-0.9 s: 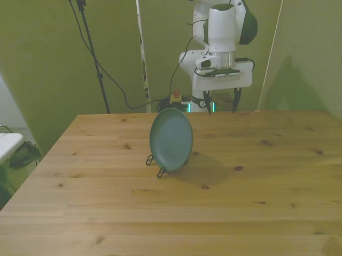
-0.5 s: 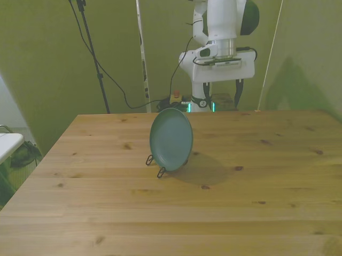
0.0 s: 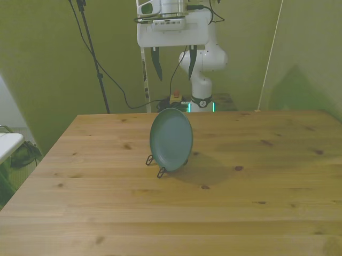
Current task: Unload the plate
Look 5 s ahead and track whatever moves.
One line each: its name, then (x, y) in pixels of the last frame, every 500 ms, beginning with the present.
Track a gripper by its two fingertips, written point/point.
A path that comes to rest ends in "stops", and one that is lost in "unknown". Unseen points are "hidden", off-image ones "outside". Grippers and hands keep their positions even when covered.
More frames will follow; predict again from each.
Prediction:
green plate: (171, 139) (171, 139) (171, 139) (171, 139) (171, 139) (171, 139) (171, 139) (168, 133) (163, 124) (164, 131) (174, 159)
gripper: (174, 80)/(199, 80) (154, 75)/(179, 69) (140, 97)/(164, 85) (156, 114)/(179, 98) (177, 119)/(198, 102) (179, 119)/(200, 102) (177, 119)/(193, 107) (175, 116)/(180, 113) (176, 112)/(177, 112) (173, 83)/(173, 83) (203, 92)/(203, 92)

